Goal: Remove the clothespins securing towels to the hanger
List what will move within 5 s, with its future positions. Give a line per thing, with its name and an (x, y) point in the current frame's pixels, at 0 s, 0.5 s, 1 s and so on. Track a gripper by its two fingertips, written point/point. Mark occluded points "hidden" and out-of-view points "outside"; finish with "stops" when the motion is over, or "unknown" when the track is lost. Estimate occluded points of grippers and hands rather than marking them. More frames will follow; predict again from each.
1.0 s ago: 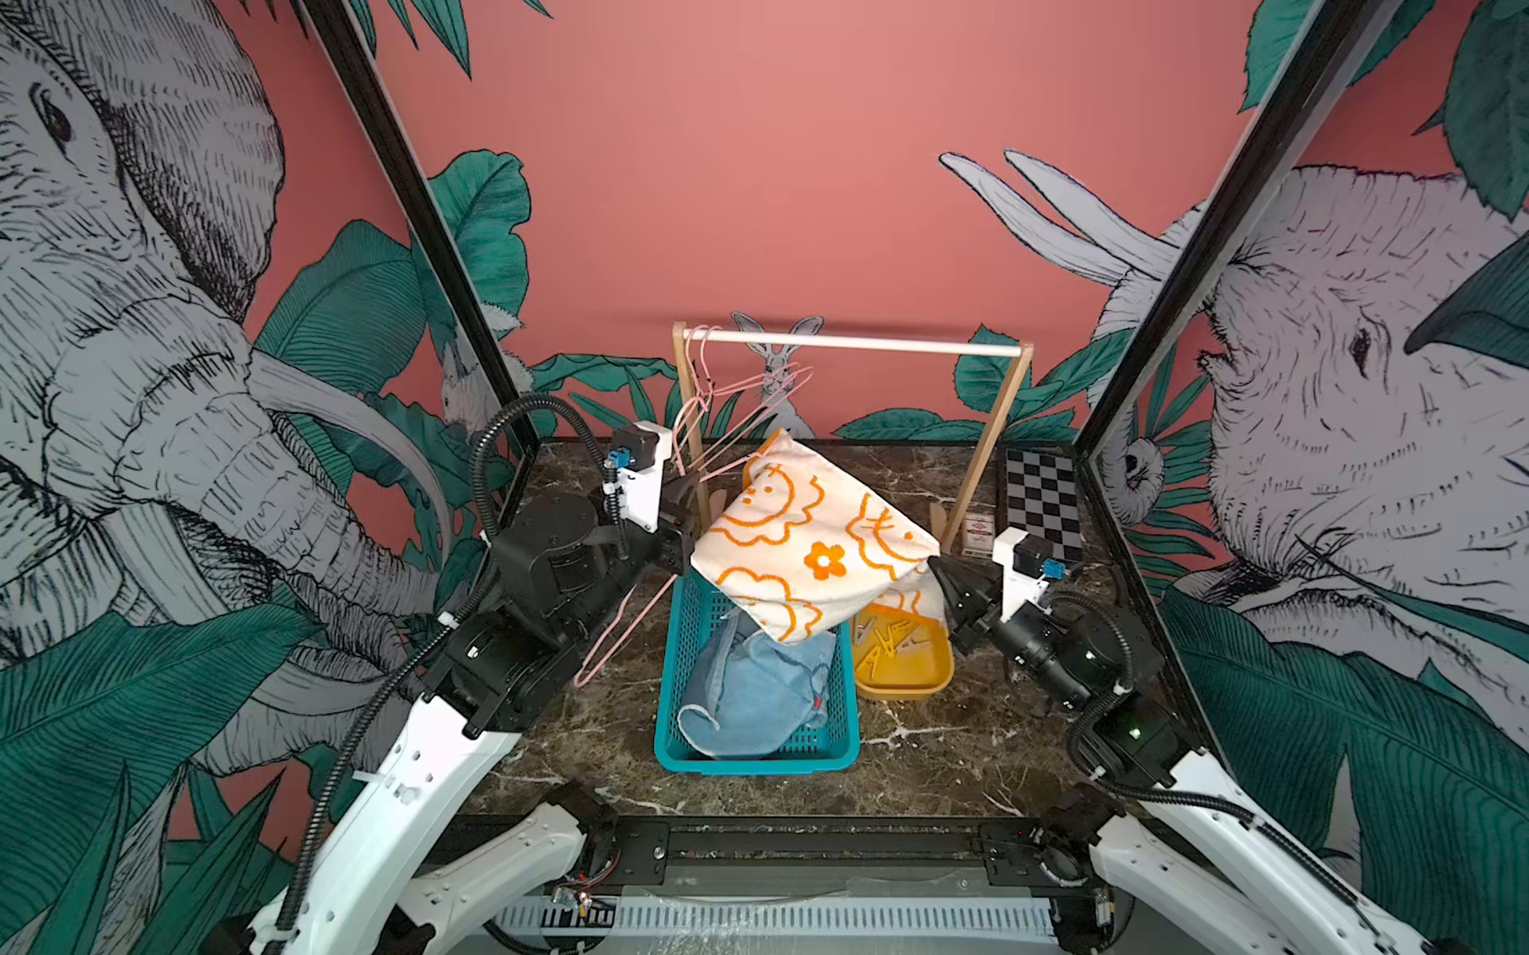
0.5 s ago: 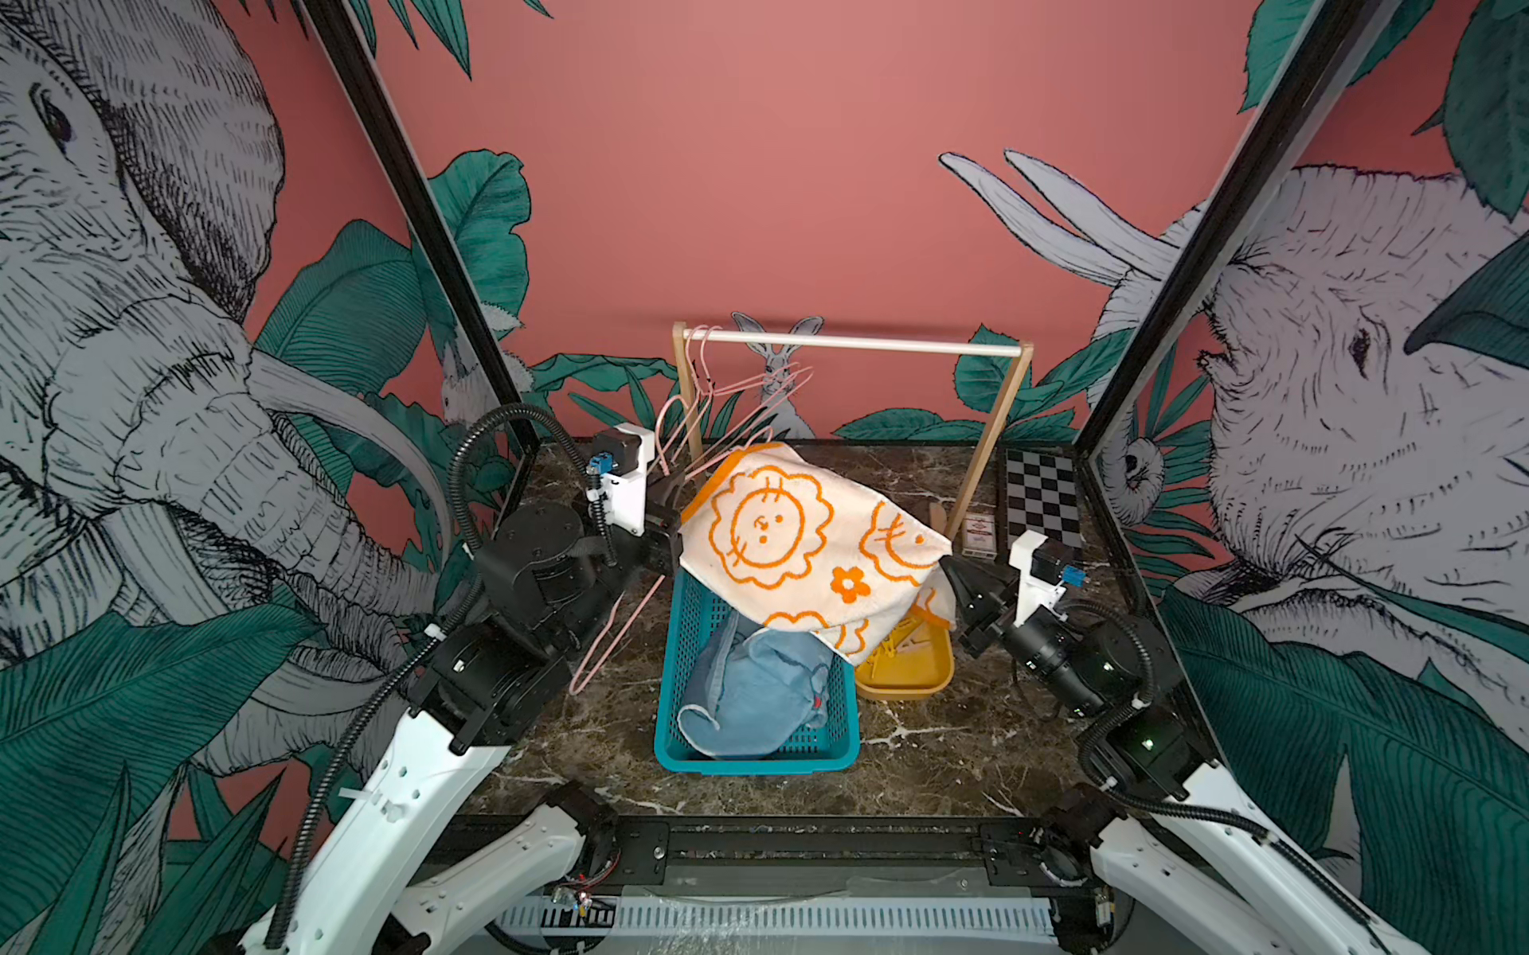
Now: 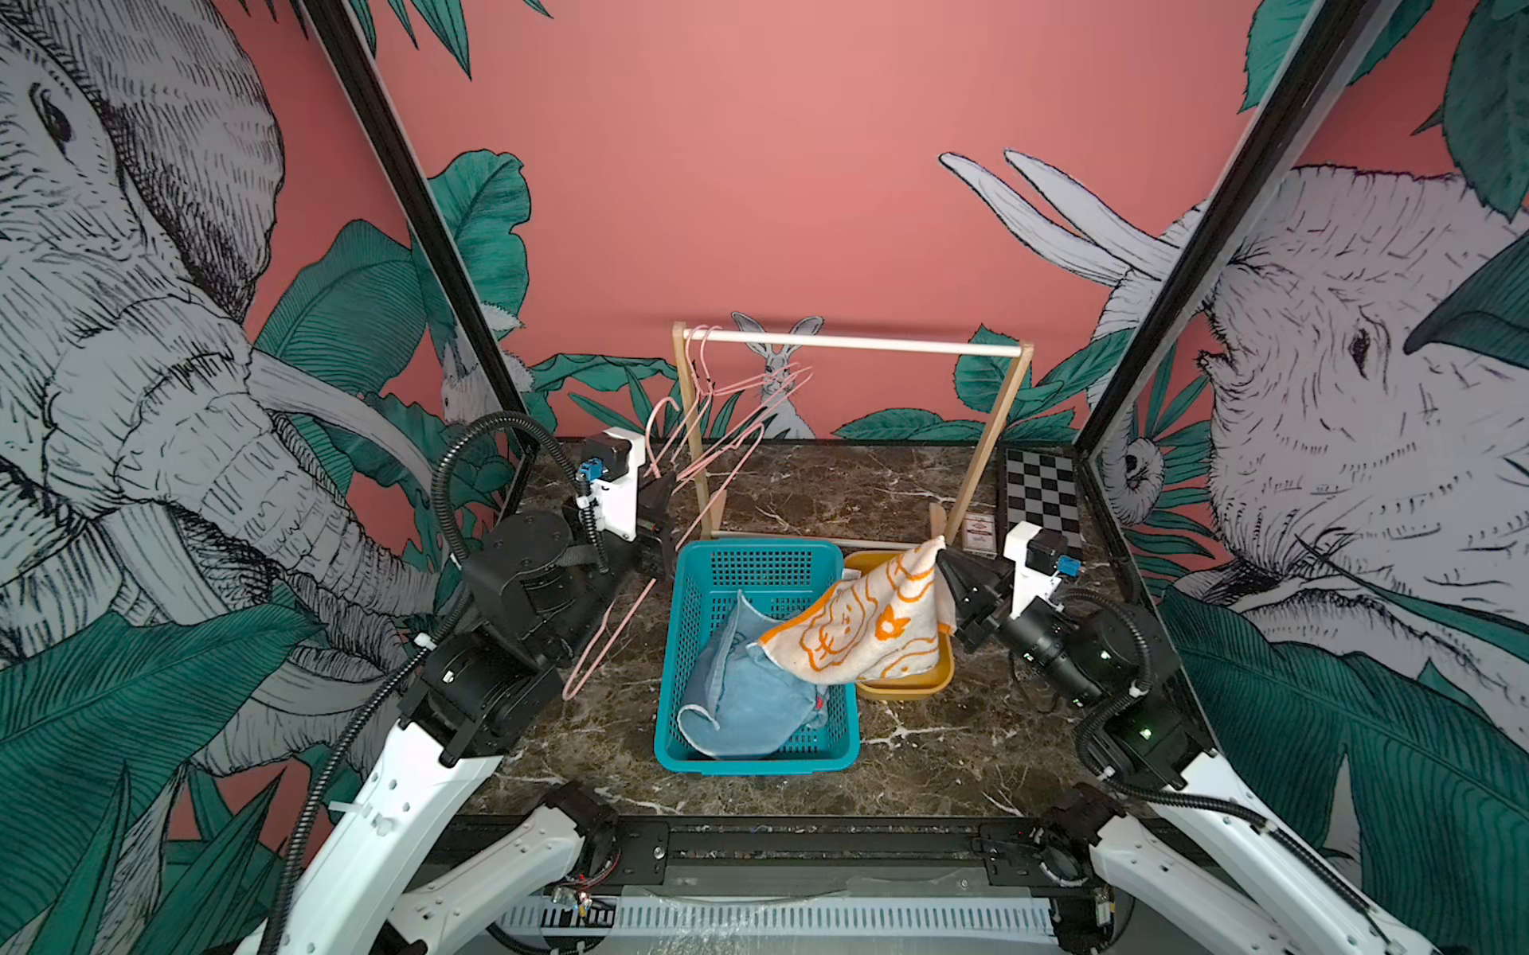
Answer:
white towel with orange pattern: (865, 621) (853, 611) (820, 620) (790, 632) (772, 639) (762, 641) stops
pink wire hanger: (657, 535) (662, 540) (663, 540) (666, 540) (671, 539) (678, 538) (692, 534) (719, 512) (744, 469) (752, 430) (755, 406)
robot's left gripper: (667, 473)/(670, 473) (677, 477)/(679, 478) (678, 478)/(681, 479) (682, 478)/(685, 479) (683, 478)/(685, 479) (690, 479)/(693, 480) (711, 481)/(714, 482) (737, 462)/(739, 463) (763, 418)/(765, 419) (760, 373)/(762, 373) (759, 360)/(761, 361)
robot's right gripper: (934, 550)/(935, 548) (870, 529)/(871, 527) (793, 535)/(794, 533) (749, 566)/(750, 564) (735, 601)/(739, 596) (749, 595)/(768, 571) (834, 581)/(864, 554) (894, 590)/(930, 566) (900, 599)/(937, 575) stops

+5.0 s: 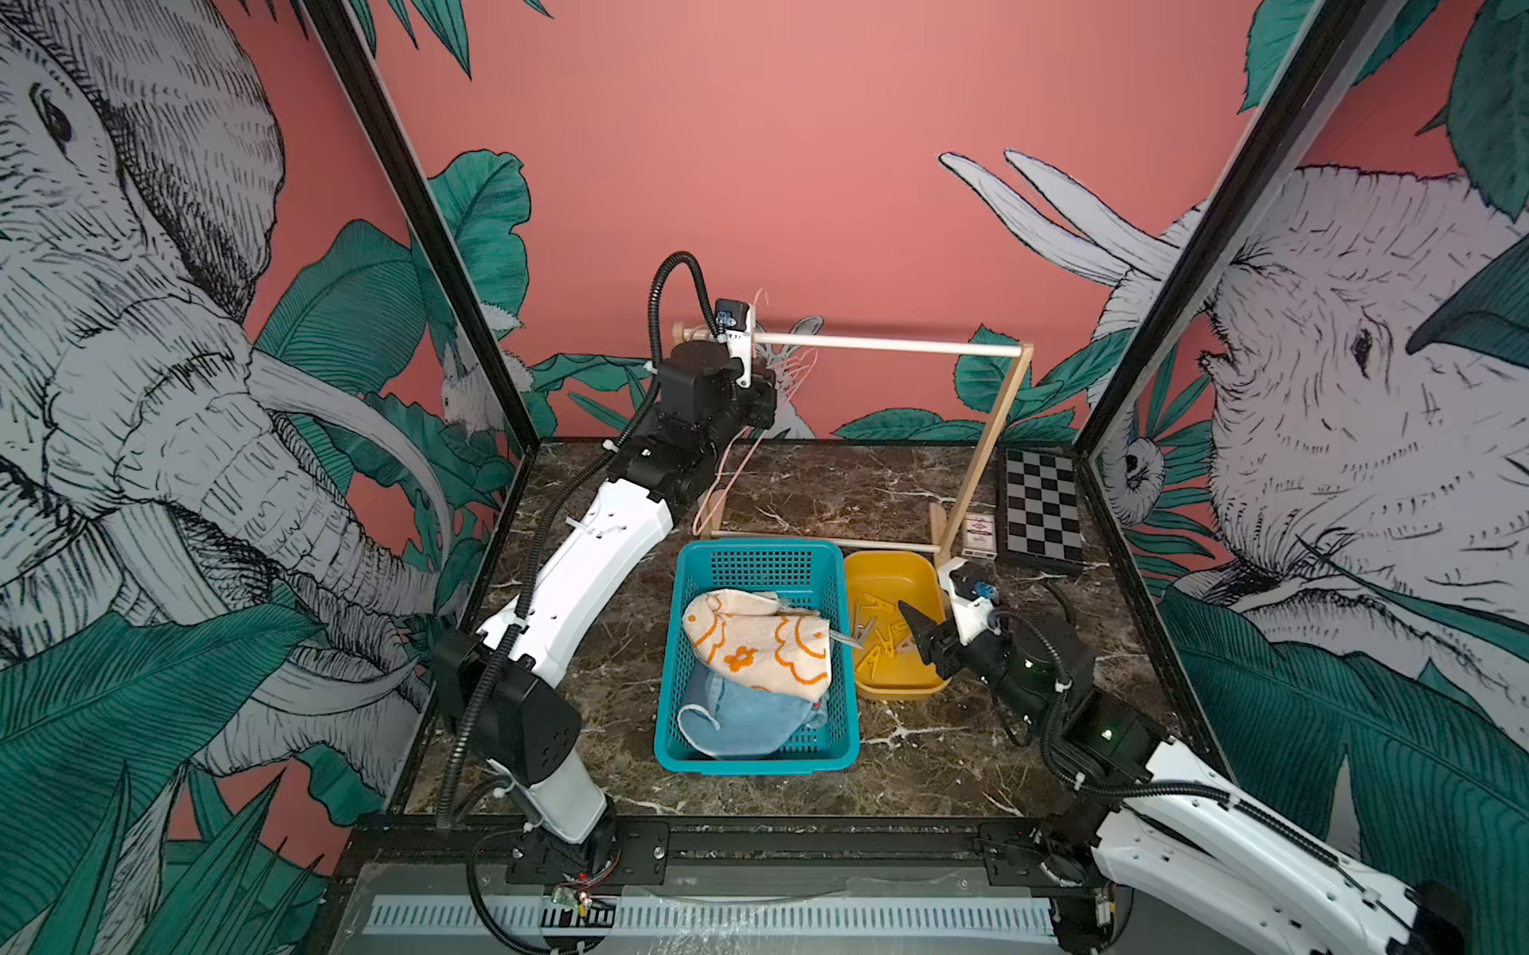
pink wire hanger: (755, 406) (759, 418) (757, 430) stops
robot's left gripper: (759, 360)/(761, 361) (763, 375)/(765, 375) (760, 392)/(763, 393) (735, 394)/(770, 401) (683, 421)/(731, 431) (609, 469)/(660, 474) (538, 522)/(597, 516) (543, 568)/(608, 561) (586, 572)/(644, 576) (599, 573)/(655, 578) (583, 567)/(641, 567)
robot's right gripper: (901, 602)/(938, 579) (899, 603)/(936, 580) (900, 604)/(937, 581) (903, 603)/(940, 580) (934, 589)/(977, 575) (995, 576)/(1043, 577) (1046, 589)/(1095, 601) (1042, 604)/(1088, 616) (1020, 588)/(1065, 597) (1007, 581)/(1051, 586) (994, 572)/(1053, 578)

